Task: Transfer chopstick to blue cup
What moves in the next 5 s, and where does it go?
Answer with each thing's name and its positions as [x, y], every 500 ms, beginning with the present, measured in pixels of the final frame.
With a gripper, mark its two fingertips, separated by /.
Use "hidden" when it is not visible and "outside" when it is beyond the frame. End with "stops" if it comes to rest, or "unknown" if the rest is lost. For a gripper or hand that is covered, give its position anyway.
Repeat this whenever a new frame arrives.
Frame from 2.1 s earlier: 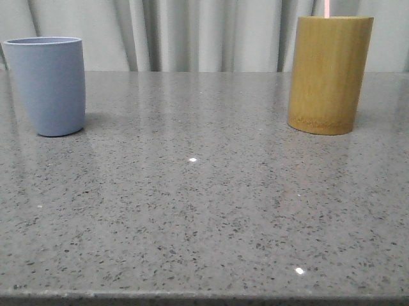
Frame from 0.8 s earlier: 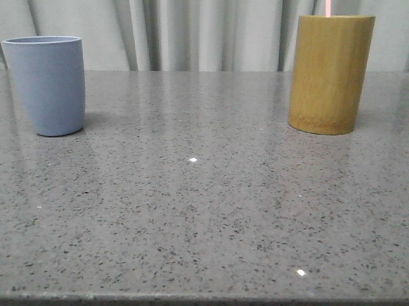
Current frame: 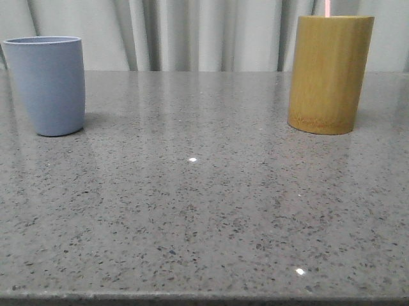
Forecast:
blue cup: [50, 86] [50, 86] [50, 86] [50, 86] [50, 86] [48, 85] [51, 78] [97, 54] [185, 64] [192, 79] [193, 81]
black gripper: outside outside outside outside [0, 19]/[25, 22] [1, 51]/[24, 52] [10, 61]/[20, 59] [58, 43]/[68, 40] [151, 54]/[162, 51] [159, 65]/[171, 63] outside

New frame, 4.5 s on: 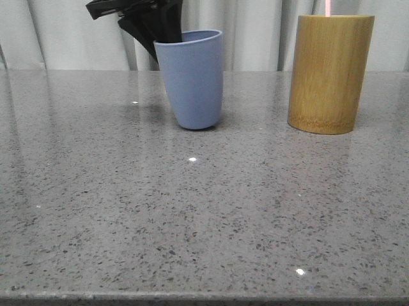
pink chopstick: [327, 32] [327, 32] [327, 32] [327, 32] [327, 32] [327, 32] [327, 32] [327, 32] [328, 32] [330, 31] [339, 16]

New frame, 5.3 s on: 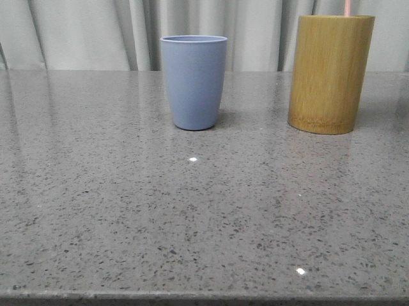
pink chopstick: [348, 5] hidden [199, 3] [192, 15] [186, 27] [181, 32] stops

